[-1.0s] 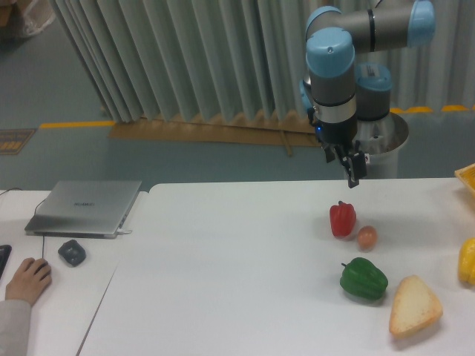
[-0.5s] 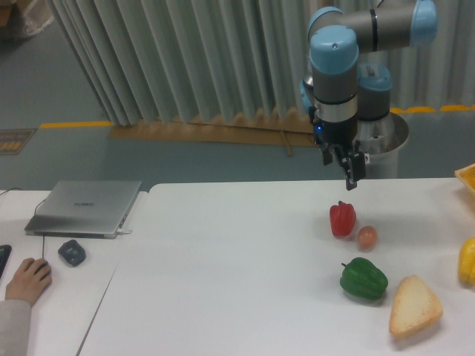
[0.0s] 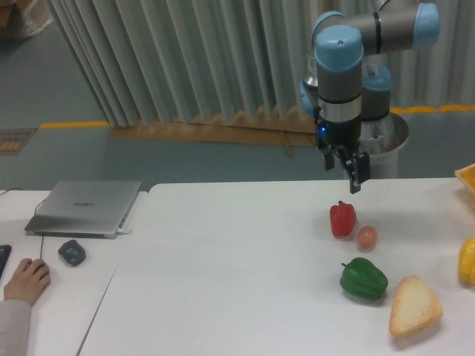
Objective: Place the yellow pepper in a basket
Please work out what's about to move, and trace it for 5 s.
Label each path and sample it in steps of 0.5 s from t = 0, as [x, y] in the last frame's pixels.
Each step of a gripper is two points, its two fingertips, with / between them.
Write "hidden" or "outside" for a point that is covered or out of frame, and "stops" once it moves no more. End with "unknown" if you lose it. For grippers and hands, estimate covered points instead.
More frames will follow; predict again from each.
gripper: [356, 189]/[332, 168] [358, 189]/[334, 169] [358, 189]/[334, 169] [368, 198]/[334, 184] [438, 211]/[402, 194] [472, 241]/[431, 222] outside/[439, 231] outside/[450, 234] outside/[459, 247] outside/[474, 255] outside/[472, 250]

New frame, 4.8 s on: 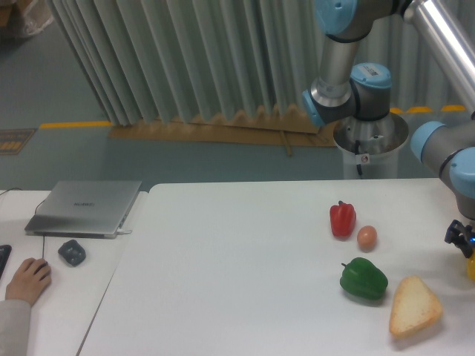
yellow pepper: [474, 265] [474, 264] [474, 264] [474, 266] [472, 249] [469, 227] hidden hidden hidden hidden hidden
gripper: outside/[472, 253] outside/[471, 248] outside/[468, 249] outside outside [462, 232]/[442, 220] outside outside outside outside outside

